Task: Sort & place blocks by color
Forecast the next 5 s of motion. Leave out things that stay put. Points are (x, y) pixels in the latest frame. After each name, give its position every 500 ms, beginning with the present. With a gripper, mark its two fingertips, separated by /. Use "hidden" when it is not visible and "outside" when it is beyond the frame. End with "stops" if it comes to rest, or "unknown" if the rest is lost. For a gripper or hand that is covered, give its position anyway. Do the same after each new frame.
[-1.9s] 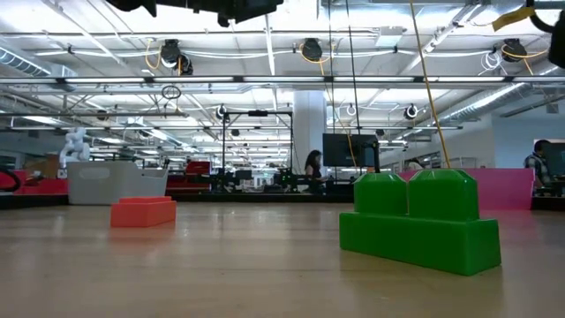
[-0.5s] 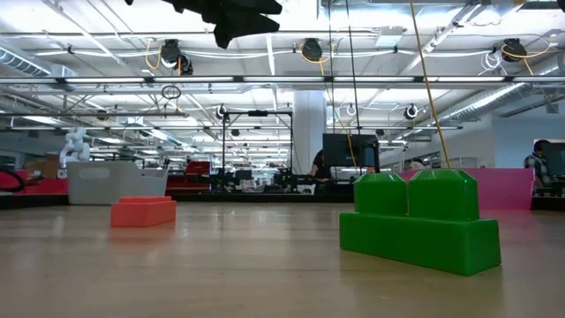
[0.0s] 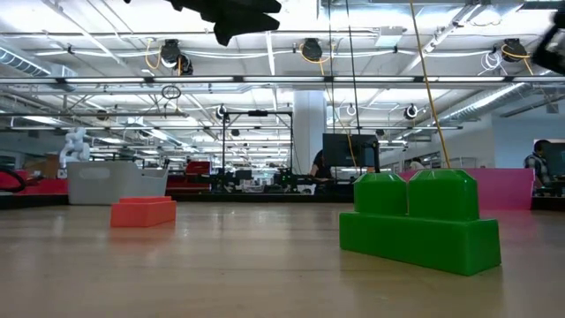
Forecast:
green block: (419, 224) (419, 224) (419, 224) (419, 224) (419, 224) (419, 224) (419, 224) (419, 224) (419, 224) (440, 219) (471, 212)
robot's left gripper: (279, 24)/(279, 9) (279, 24)/(280, 8) (264, 33)/(264, 19) (252, 29)/(250, 15) (253, 28)/(251, 14) (248, 33)/(245, 18) (242, 23)/(236, 5) (239, 16)/outside stops
robot's right gripper: outside (448, 31)/(428, 60) (426, 60)/(407, 73) (405, 75)/(380, 84) (394, 46)/(366, 55) (382, 48)/(340, 74) (392, 45)/(389, 108) (426, 149)/(430, 188) (385, 152)/(402, 183) (397, 190)/(410, 205) (435, 208)/(436, 192)

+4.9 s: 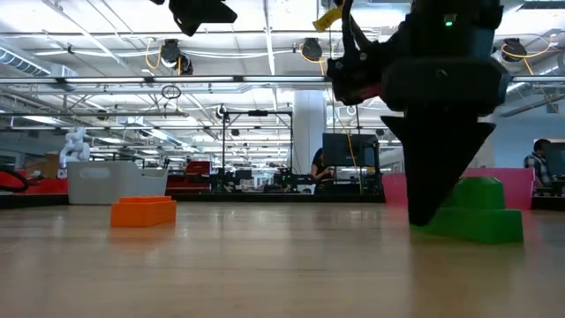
green block: (468, 213) (482, 210) (494, 209) (415, 156) (422, 95) (455, 121) (463, 162) (471, 198) stops
robot's left gripper: (236, 19)/outside (235, 20)/outside (236, 18)/outside (236, 18)/outside (236, 18)/outside (236, 18)/outside (234, 25)/(224, 6) (229, 38)/(220, 21) (201, 68)/(195, 50) (213, 53)/(208, 29) (209, 49)/(207, 19)
robot's right gripper: (424, 208)/(427, 194) (478, 209)/(482, 192) (491, 201)/(487, 195) (419, 148)/(419, 145) (427, 88)/(428, 86) (455, 111)/(457, 108) (456, 135)/(464, 127) (400, 99)/(417, 98) (347, 39)/(350, 62) outside/(350, 7) outside

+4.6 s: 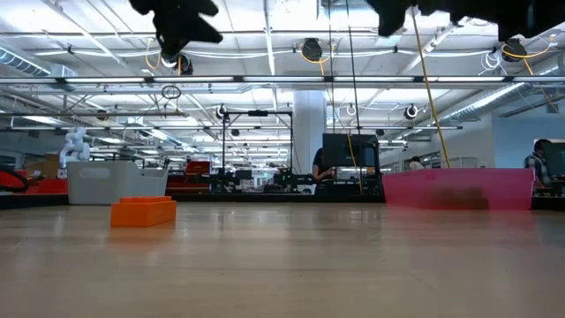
orange block: (143, 212) (143, 212) (143, 212) (143, 212) (141, 212) (136, 201) (138, 164) (138, 127) (128, 121) hidden hidden
robot's left gripper: (220, 40)/(215, 16) (194, 65)/(192, 36) (125, 151)/(140, 141) (138, 172)/(155, 162) (134, 199)/(169, 194) (130, 230)/(140, 236) (128, 173)/(131, 174) (143, 120)/(152, 122) (117, 125)/(130, 130) (104, 124)/(124, 132) (102, 106)/(115, 101)
robot's right gripper: outside outside (345, 0)/(346, 13) (346, 0)/(348, 13) (346, 5)/(348, 17) (349, 5)/(350, 18) (350, 7)/(351, 19) stops

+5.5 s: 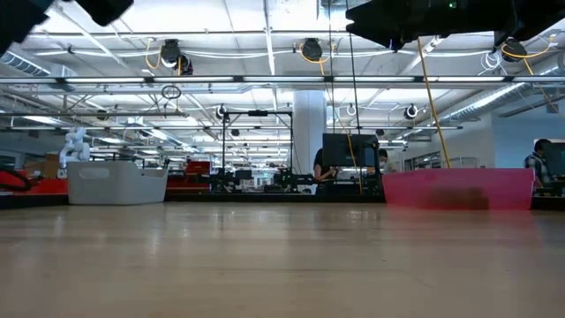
orange block: hidden hidden hidden hidden (34, 145) (87, 128) (123, 131) hidden hidden hidden hidden
robot's left gripper: outside/(10, 44) outside outside outside outside (116, 116)/(124, 118) (122, 132)/(132, 136) (114, 132)/(134, 139) (113, 127)/(125, 127) (71, 97)/(40, 78) outside
robot's right gripper: (350, 14)/(350, 26) (350, 1)/(352, 13) outside/(354, 2) outside/(354, 2) outside/(354, 1) outside outside outside outside/(354, 2) stops

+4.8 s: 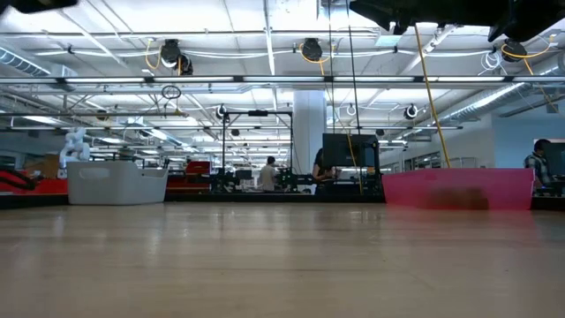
blue block: hidden hidden hidden hidden hidden (234, 74) (282, 31) (313, 6) (329, 2) (331, 7) (356, 15)
robot's left gripper: outside outside outside outside outside (165, 133)/(150, 134) (306, 12)/(310, 3) (322, 10)/outside (342, 3)/outside (340, 13)/(346, 1) (289, 35)/(299, 25)
robot's right gripper: outside/(354, 4) outside/(354, 4) outside/(353, 5) outside/(353, 5) outside/(353, 5) outside outside outside outside outside outside

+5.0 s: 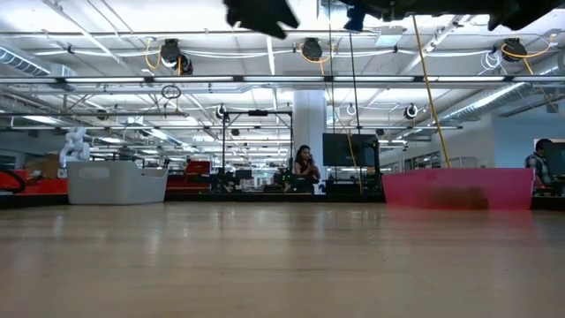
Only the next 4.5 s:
robot's left gripper: (289, 35)/(299, 25) (258, 57)/(265, 54) (260, 53)/(266, 51) (263, 49)/(268, 47) (268, 45)/(273, 42) (270, 46)/(273, 39) (299, 46)/(303, 37) (310, 35)/(310, 34) (242, 47)/(242, 47) (188, 53)/(188, 53)
robot's right gripper: outside outside outside outside outside outside (409, 14)/(396, 30) (398, 44)/(397, 45) (405, 37)/(405, 37) (419, 46)/(419, 46)

